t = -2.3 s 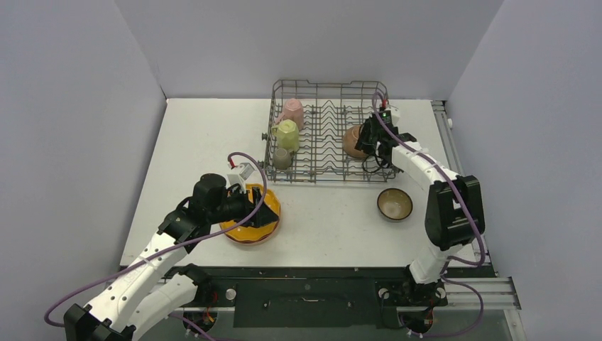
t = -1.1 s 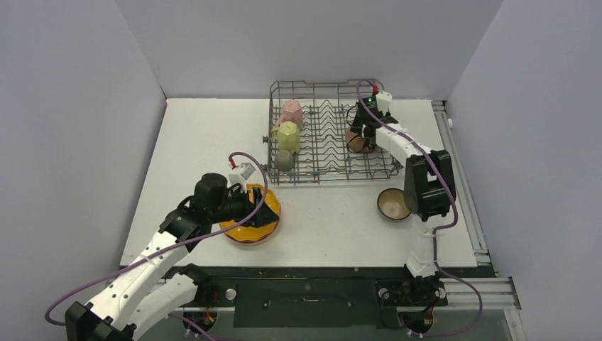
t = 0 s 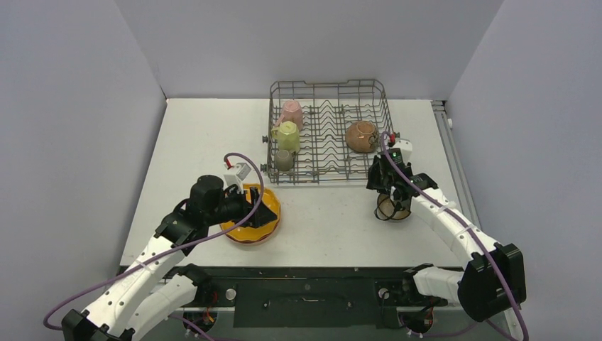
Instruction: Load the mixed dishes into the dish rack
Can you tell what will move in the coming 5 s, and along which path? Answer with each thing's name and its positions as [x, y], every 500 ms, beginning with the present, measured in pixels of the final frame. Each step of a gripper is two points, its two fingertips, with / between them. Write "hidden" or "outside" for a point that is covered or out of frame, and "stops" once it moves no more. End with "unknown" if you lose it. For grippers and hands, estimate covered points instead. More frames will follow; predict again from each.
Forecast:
dark bowl with beige interior: [394, 204] [394, 204] [394, 201] [389, 174] [367, 149] [342, 142] [344, 145] [367, 156] [367, 161] [352, 158] [340, 150]
robot's right gripper: [373, 182]/[386, 185] [369, 199]/[380, 200] [377, 201]/[377, 201] [378, 163]/[378, 163] [350, 130]/[350, 130] [335, 126]/[335, 126] [343, 133]/[343, 133] [355, 146]/[355, 147] [367, 152]/[367, 152] [355, 150]/[355, 150] [341, 135]/[341, 135]

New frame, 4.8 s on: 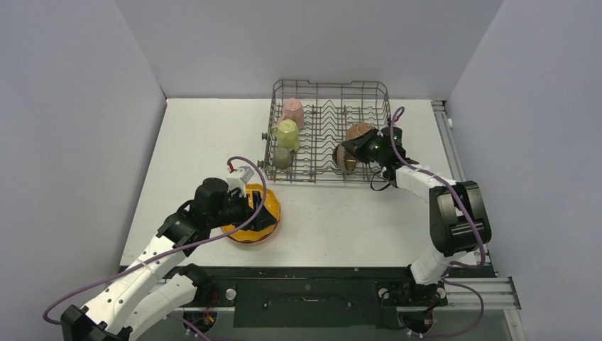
dark bowl with beige interior: [344, 156] [337, 146] [343, 154] [353, 156] [362, 157] [345, 180] [322, 213] [312, 233] [307, 240] [304, 242] [299, 235]
robot's left gripper: [263, 217]/[275, 219] [263, 218]/[275, 219] [263, 217]/[275, 219] [263, 217]/[275, 219] [263, 217]/[275, 219] [264, 201]/[277, 204] [272, 212]/[284, 217] [282, 227]/[294, 233] [284, 234]/[294, 239] [294, 239]/[294, 239] [285, 234]/[285, 234]
robot's right gripper: [344, 144]/[344, 144] [341, 132]/[341, 132] [345, 139]/[345, 140] [348, 146]/[348, 146] [359, 146]/[359, 146] [342, 166]/[342, 166] [319, 226]/[319, 226] [310, 260]/[310, 260] [306, 265]/[306, 265] [304, 265]/[304, 260] [327, 233]/[340, 215]

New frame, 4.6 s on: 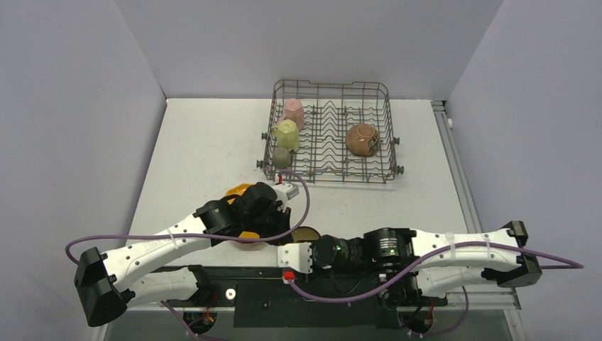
dark bowl with beige interior: [304, 242] [297, 233] [292, 226] [289, 222] [288, 221] [288, 221] [290, 223] [322, 198] [362, 164] [368, 159] [363, 159]
robot's left gripper: [292, 241]/[292, 241] [286, 232]/[286, 232] [284, 224]/[284, 224] [280, 220]/[280, 220] [280, 219]/[280, 219] [280, 220]/[280, 220] [278, 220]/[285, 220] [270, 208]/[282, 210] [262, 210]/[276, 212] [262, 218]/[274, 221] [262, 219]/[274, 223]
robot's right gripper: [307, 261]/[307, 252] [329, 228]/[346, 211] [313, 222]/[330, 219] [297, 221]/[313, 225] [291, 218]/[303, 225] [292, 220]/[301, 225] [294, 221]/[304, 226] [318, 202]/[329, 208] [367, 153]/[383, 160] [366, 141]/[381, 143] [377, 144]/[377, 144]

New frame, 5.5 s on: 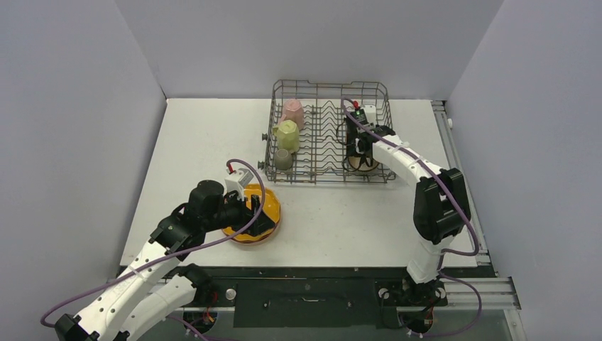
dark bowl with beige interior: [363, 158] [364, 159] [362, 158] [350, 151] [331, 144] [326, 147] [334, 153] [347, 156] [363, 157] [371, 158] [371, 158]
robot's right gripper: [356, 152]/[366, 152] [343, 159]/[354, 159] [348, 160]/[352, 160] [344, 156]/[344, 156] [323, 132]/[323, 132] [321, 139]/[321, 139] [337, 143]/[337, 144] [348, 147]/[348, 147] [353, 188]/[354, 193] [355, 165]/[357, 169] [365, 137]/[375, 140]

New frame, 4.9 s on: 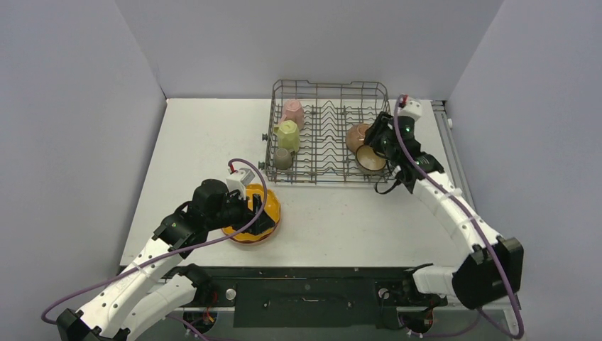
dark bowl with beige interior: [371, 158] [371, 158] [372, 158] [371, 161] [348, 183] [316, 242] [309, 254] [303, 256] [296, 252] [289, 246] [284, 241]
robot's left gripper: [261, 218]/[274, 222] [260, 218]/[274, 222] [260, 218]/[274, 222] [261, 219]/[274, 223] [263, 218]/[277, 223] [269, 223]/[280, 229] [279, 253]/[291, 261] [281, 251]/[294, 257] [288, 249]/[289, 250] [285, 238]/[285, 238] [274, 238]/[274, 238]
robot's right gripper: [368, 132]/[377, 135] [355, 155]/[365, 155] [356, 161]/[356, 161] [358, 145]/[359, 145] [337, 182]/[337, 182] [312, 274]/[312, 273] [309, 278]/[309, 278] [306, 279]/[306, 279] [302, 275]/[302, 274] [300, 261]/[301, 250] [326, 218]/[342, 208]

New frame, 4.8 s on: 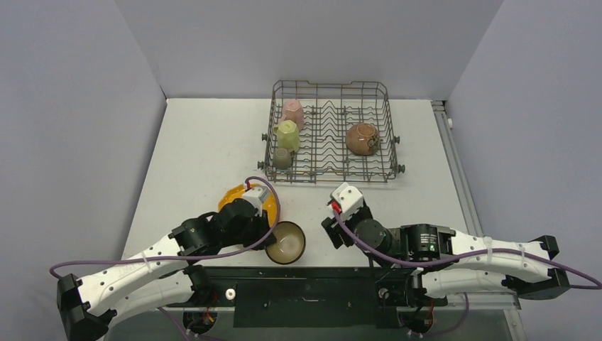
dark bowl with beige interior: [285, 242] [283, 238] [282, 233] [285, 231] [287, 230] [290, 229] [293, 229] [295, 227] [302, 229] [321, 224] [342, 201]
robot's left gripper: [275, 239]/[275, 239] [272, 234]/[273, 234] [273, 231]/[273, 231] [277, 229]/[277, 229] [281, 230]/[281, 230] [282, 231]/[283, 231] [284, 229]/[287, 229] [285, 228]/[291, 227] stops
robot's right gripper: [323, 221]/[337, 209] [321, 220]/[343, 215] [308, 226]/[325, 227] [293, 230]/[307, 233] [295, 230]/[305, 234] [297, 230]/[304, 235] [301, 228]/[307, 233] [303, 226]/[310, 231] [308, 228]/[316, 232] [323, 223]/[334, 226] [341, 202]/[354, 206]

